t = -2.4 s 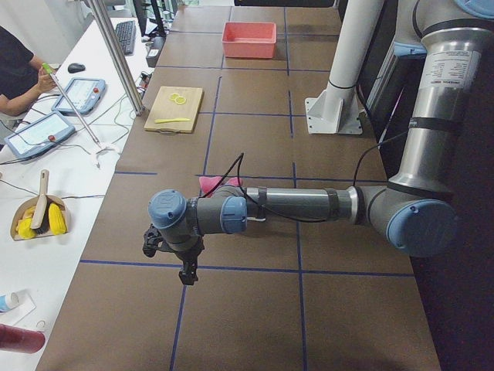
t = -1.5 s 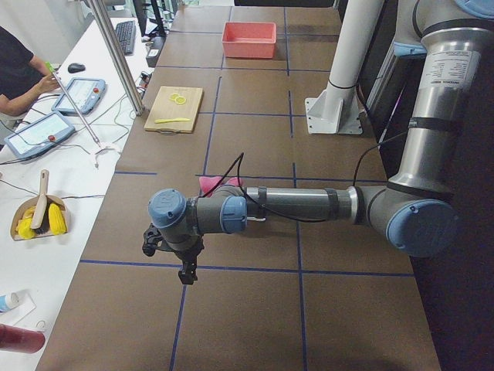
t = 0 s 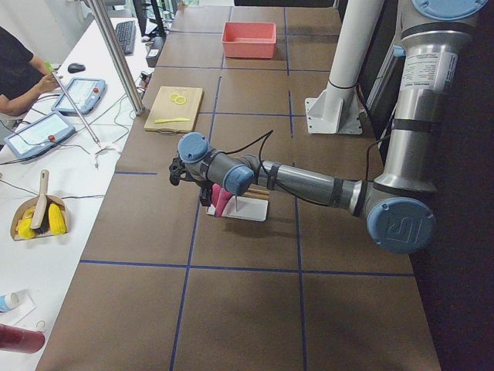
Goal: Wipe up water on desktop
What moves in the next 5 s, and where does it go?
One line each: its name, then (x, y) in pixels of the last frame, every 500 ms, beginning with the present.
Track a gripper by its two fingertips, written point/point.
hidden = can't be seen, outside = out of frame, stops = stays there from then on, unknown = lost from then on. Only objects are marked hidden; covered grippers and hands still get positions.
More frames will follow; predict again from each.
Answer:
pink cloth: (218, 192) (218, 192) (218, 193) (218, 194) (218, 195) (218, 196) (218, 195) (218, 195) (220, 178) (223, 155) (226, 132)
robot's left gripper: (210, 202)/(213, 179) (217, 199)/(220, 177) (220, 201)/(222, 181) (222, 199)/(223, 186) (223, 196)/(223, 189) (223, 194)/(223, 192) (223, 193)/(223, 192) (221, 190)/(221, 190) (221, 185)/(221, 185) (224, 161)/(224, 161) (222, 116)/(222, 116)

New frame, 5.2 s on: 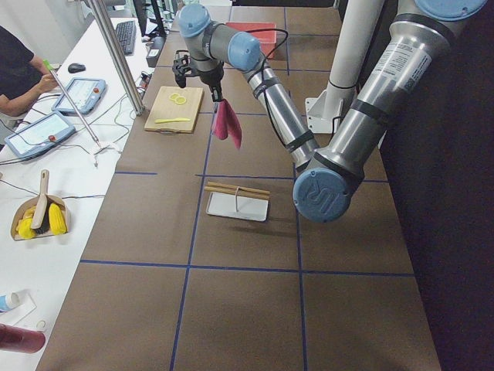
pink cloth: (227, 124) (228, 109) (230, 94) (230, 83) (229, 86) (233, 82) (238, 79) (241, 77) stops
robot's left gripper: (220, 102)/(220, 102) (224, 79)/(224, 78) (219, 69)/(219, 68) (219, 62)/(218, 62) (226, 63)/(226, 62) (230, 61)/(230, 61) (234, 59)/(234, 59) (239, 56)/(239, 56) stops
robot's right gripper: (234, 6)/(232, 2) (230, 16)/(227, 13) (229, 40)/(224, 38) (243, 67)/(236, 64) (252, 72)/(242, 68) (254, 74)/(243, 69) (255, 75)/(244, 71) (256, 77)/(245, 72) (256, 78)/(245, 73) (253, 78)/(247, 76) (250, 77)/(249, 77)

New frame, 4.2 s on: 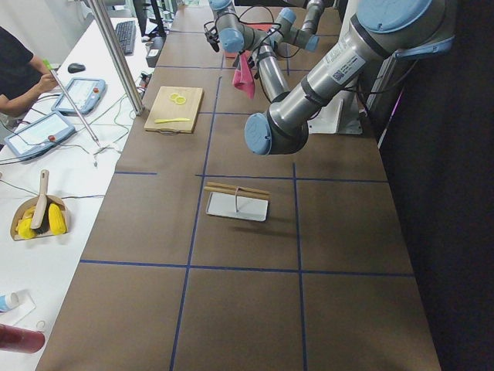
pink cloth: (244, 77) (244, 78) (245, 80) (249, 85) (251, 85) (252, 82) (259, 79) (266, 77) (270, 74) (255, 75) (240, 75)
robot's left gripper: (241, 55)/(241, 54) (241, 55)/(241, 55) (241, 55)/(241, 55) (243, 60)/(239, 51) (243, 62)/(235, 46) (229, 68)/(220, 51) (217, 79)/(211, 59) (213, 112)/(211, 93) (214, 152)/(216, 133) (216, 169)/(220, 150) (217, 170)/(220, 151)
robot's right gripper: (256, 78)/(246, 73) (250, 78)/(249, 77) (250, 77)/(249, 77) (250, 76)/(249, 76) (250, 74)/(249, 74) (258, 65)/(257, 65) (266, 54)/(266, 54) (273, 51)/(272, 51) (271, 64)/(271, 64) (257, 78)/(257, 78) (236, 69)/(237, 69)

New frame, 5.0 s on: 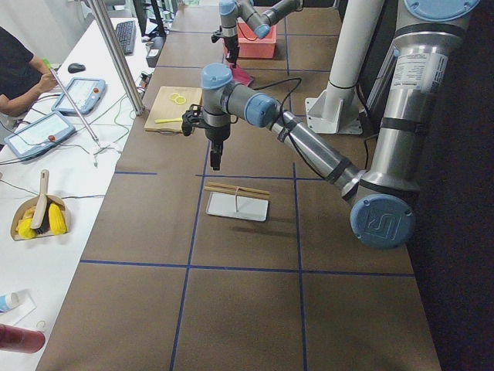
pink cloth: (239, 75) (236, 76) (233, 78) (257, 84) (279, 90) (269, 88) (259, 86) (250, 78) (240, 69) (237, 53) (240, 32)
robot's left gripper: (217, 170)/(220, 151) (218, 181)/(221, 161) (202, 225)/(208, 202) (195, 241)/(203, 217) (193, 242)/(201, 217) (192, 242)/(201, 217) (193, 242)/(201, 218) (193, 242)/(201, 218) (193, 243)/(202, 219) stops
robot's right gripper: (235, 68)/(235, 68) (229, 61)/(230, 61) (240, 69)/(241, 69) (269, 79)/(269, 79) (295, 87)/(295, 87) (279, 90)/(279, 89) (259, 85)/(259, 85) (246, 77)/(246, 77) (236, 67)/(237, 67) (231, 42)/(231, 42) (235, 3)/(235, 2)

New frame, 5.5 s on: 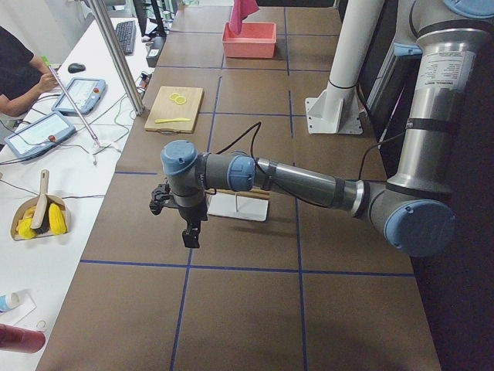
pink cloth: (242, 12) (245, 28) (248, 39) stops
robot's left gripper: (196, 247)/(204, 222) (197, 248)/(205, 223) (197, 248)/(205, 223) (197, 257)/(204, 231) (205, 280)/(211, 251) (211, 284)/(216, 255) stops
robot's right gripper: outside outside (248, 6)/(248, 0) (242, 9)/(242, 2) (243, 7)/(241, 1) (247, 5)/outside (249, 2)/outside (248, 0)/outside stops

